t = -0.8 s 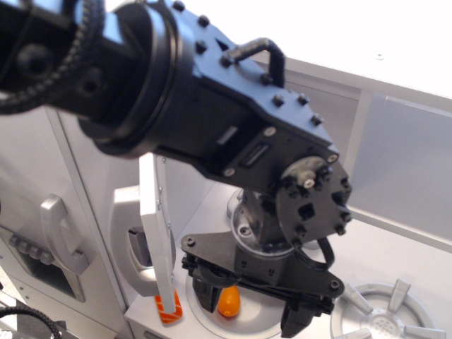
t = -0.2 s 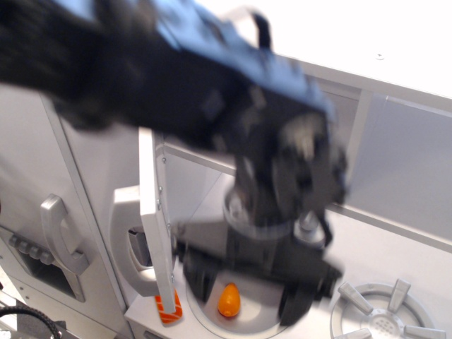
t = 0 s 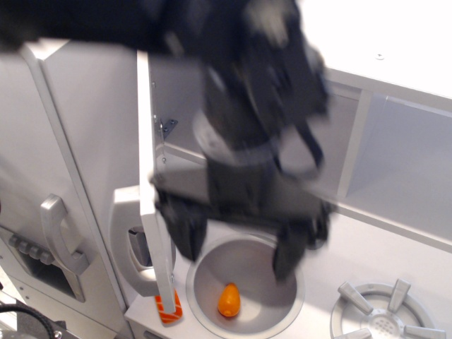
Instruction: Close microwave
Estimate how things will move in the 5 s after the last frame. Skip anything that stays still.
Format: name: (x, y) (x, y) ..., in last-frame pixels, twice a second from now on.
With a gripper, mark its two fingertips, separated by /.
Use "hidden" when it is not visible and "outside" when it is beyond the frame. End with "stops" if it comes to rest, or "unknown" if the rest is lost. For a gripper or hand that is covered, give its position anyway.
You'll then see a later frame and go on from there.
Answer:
white microwave door: (153, 168) (153, 168) (153, 168) (153, 168) (175, 162) (203, 155) (231, 140) (242, 133) (242, 133) (242, 131) (247, 124)
black robot gripper: (192, 261)/(282, 279) (115, 151)/(209, 152) (94, 137)/(179, 134) (107, 148)/(184, 145) (158, 166)/(237, 164) (216, 185)/(297, 184) (285, 164)/(370, 159) (289, 148)/(379, 140) (212, 180)/(295, 182) (176, 183)/(248, 188) (197, 161)/(266, 163)

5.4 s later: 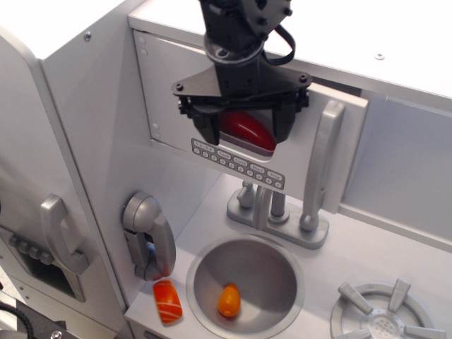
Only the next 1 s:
black robot gripper: (214, 144)/(280, 142) (225, 144)/(291, 142) (232, 144)/(298, 141)

